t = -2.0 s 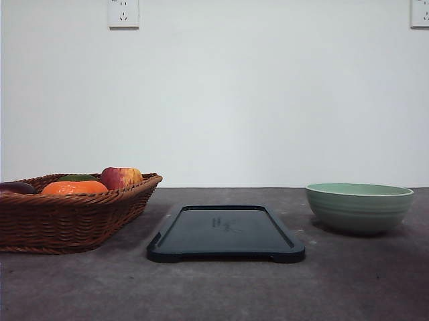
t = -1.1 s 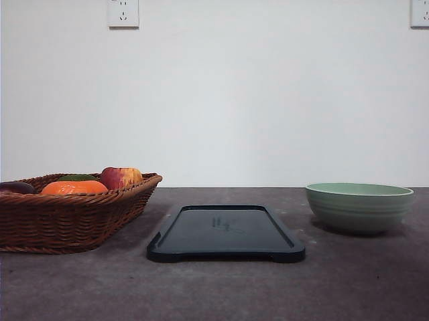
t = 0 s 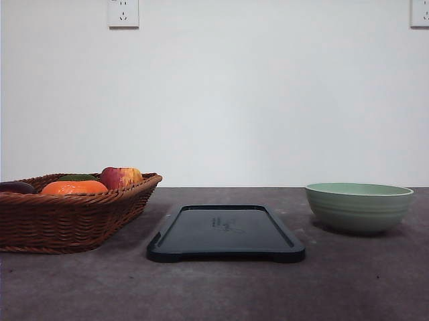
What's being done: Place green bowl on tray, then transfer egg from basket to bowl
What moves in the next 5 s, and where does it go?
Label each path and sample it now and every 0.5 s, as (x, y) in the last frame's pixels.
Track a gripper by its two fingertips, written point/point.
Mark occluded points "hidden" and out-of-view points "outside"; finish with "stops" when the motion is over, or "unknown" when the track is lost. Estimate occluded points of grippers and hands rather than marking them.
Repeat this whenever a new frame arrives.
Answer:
green bowl: (359, 208) (359, 208) (359, 208) (359, 208) (359, 208) (359, 208) (324, 168) (275, 135) (215, 184) (217, 205) (218, 207)
robot's right gripper: outside outside outside (393, 146)/(416, 151) (395, 201)/(417, 204) (400, 195)/(401, 195) (368, 131)/(369, 131) (281, 123)/(281, 123) (240, 182)/(241, 182) (239, 191)/(256, 194) (235, 130)/(250, 134)

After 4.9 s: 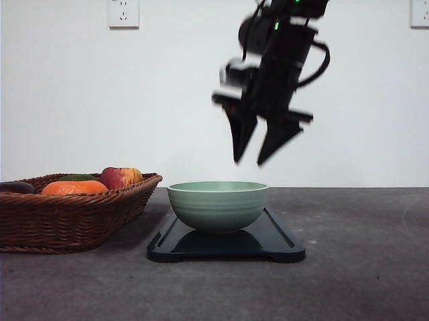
brown egg: hidden hidden hidden hidden hidden hidden hidden hidden (88, 167) (168, 129) (211, 162)
robot's left gripper: outside outside outside (46, 109)/(70, 100) (80, 171)/(101, 169) (81, 204)/(101, 205) (81, 212)/(100, 213) (82, 213)/(94, 214) (80, 168)/(92, 167) (166, 118)/(178, 113) (225, 158)/(238, 156)
robot's right gripper: (233, 172)/(249, 174) (264, 135)/(280, 139) (353, 144)/(372, 148) (357, 141)/(376, 144) (357, 141)/(376, 144) (363, 142)/(382, 144) stops

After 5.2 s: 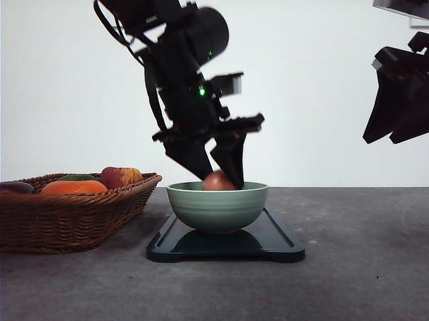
robot's left gripper: (229, 186)/(242, 187) (229, 213)/(243, 215) (217, 208)/(240, 210) (210, 150)/(230, 147) (137, 116)/(158, 111) (13, 132)/(37, 129) (15, 118)/(16, 117) (10, 109)/(12, 109) outside outside outside
robot's right gripper: (363, 142)/(383, 144) (363, 142)/(383, 144) (363, 142)/(383, 144) (363, 142)/(383, 144) (363, 142)/(383, 144) (356, 141)/(375, 143) (360, 143)/(361, 143) stops

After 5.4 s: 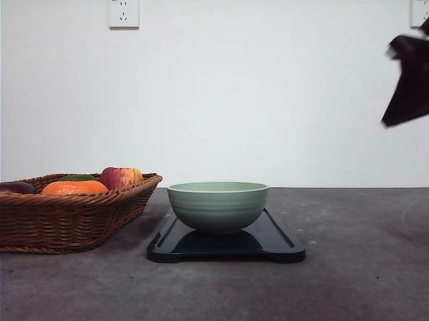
robot's right gripper: (384, 124)/(385, 124) outside outside stops

